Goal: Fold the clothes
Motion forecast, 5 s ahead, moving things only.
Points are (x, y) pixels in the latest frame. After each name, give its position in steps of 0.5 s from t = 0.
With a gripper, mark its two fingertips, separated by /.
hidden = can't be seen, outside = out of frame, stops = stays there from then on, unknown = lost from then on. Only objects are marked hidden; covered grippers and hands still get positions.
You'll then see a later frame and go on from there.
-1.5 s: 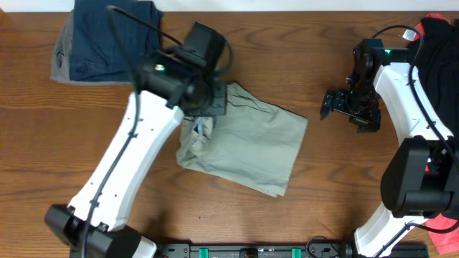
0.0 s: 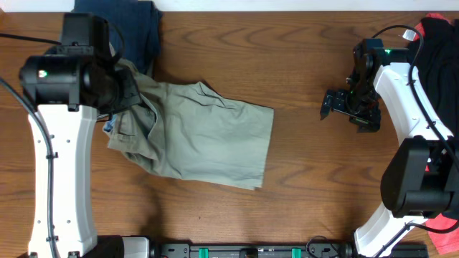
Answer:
khaki shorts: (190, 131) (204, 138) (219, 145) (233, 152) (210, 146) (186, 141) (187, 143) (202, 150) (207, 153) (210, 154) (212, 154)
robot's left gripper: (122, 98)/(123, 98) (150, 99)/(151, 99) (198, 100)/(198, 100) (223, 112)/(224, 112) (143, 104)/(144, 104) (102, 96)/(103, 95) (151, 101)/(152, 101) (192, 132)/(193, 132) (212, 137)/(213, 137) (223, 143)/(226, 143) (243, 156)/(245, 156)

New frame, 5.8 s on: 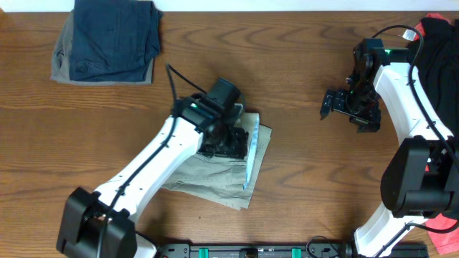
robot's left gripper: (228, 151)/(248, 153) (236, 171)/(239, 172) (247, 180)/(248, 180) (249, 187)/(250, 187) (258, 161)/(259, 161) (252, 121)/(254, 121) (241, 124)/(243, 124) (258, 131)/(259, 131) (263, 138)/(267, 137) (239, 123)/(270, 125) (145, 103)/(178, 95)

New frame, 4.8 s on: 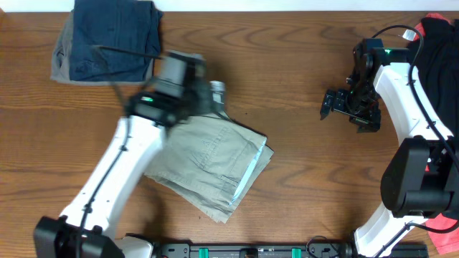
khaki shorts: (208, 158) (208, 158) (208, 158) (219, 161) (215, 137) (193, 96) (165, 53) (148, 34) (139, 32) (134, 32) (129, 33)
robot's left gripper: (185, 98)/(219, 93) (134, 121)/(163, 111) (162, 138)/(182, 128) (183, 147)/(196, 142) (195, 131)/(195, 130) (169, 58)/(170, 57) (145, 26)/(146, 26) (123, 9)/(124, 9) (116, 5)/(117, 5) (114, 2)/(115, 1) (92, 5)/(93, 5)

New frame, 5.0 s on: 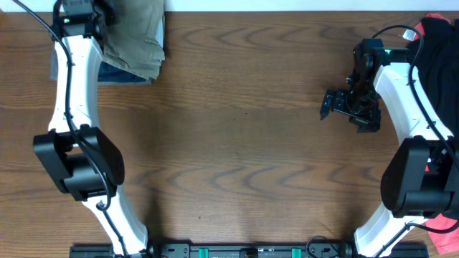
khaki shorts: (129, 32) (129, 38) (125, 41) (124, 42) (122, 43) (120, 43) stops
robot's left gripper: (93, 4)/(94, 4) (86, 18)/(89, 18) (55, 24)/(85, 14) (77, 27)/(78, 27) (78, 38)/(81, 37) (66, 50)/(76, 46) (50, 19)/(63, 13) (80, 61)/(91, 55) (62, 77)/(71, 71) (66, 57)/(72, 49) (79, 110)/(107, 82)

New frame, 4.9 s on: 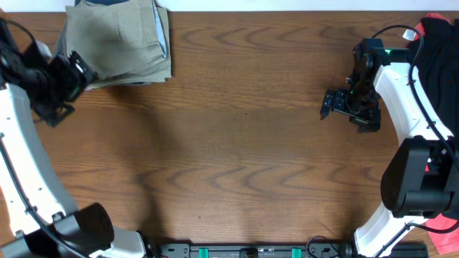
robot's left gripper: (73, 105)/(101, 77) (127, 109)/(163, 100) (137, 133)/(180, 140) (137, 140)/(179, 147) (148, 140)/(187, 155) (155, 145)/(190, 161) (149, 139)/(186, 154) (126, 144)/(165, 147) (115, 147)/(154, 146) stops

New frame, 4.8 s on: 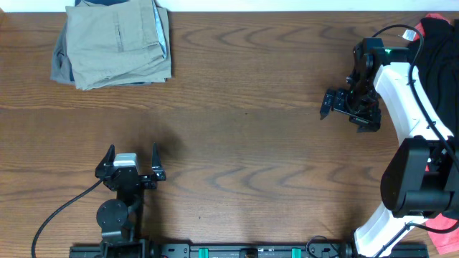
robot's right gripper: (323, 117)/(356, 129) (320, 114)/(354, 125) (315, 105)/(357, 110) (342, 107)/(383, 113) (333, 141)/(370, 138) (330, 142)/(366, 136) (325, 146)/(361, 142) stops

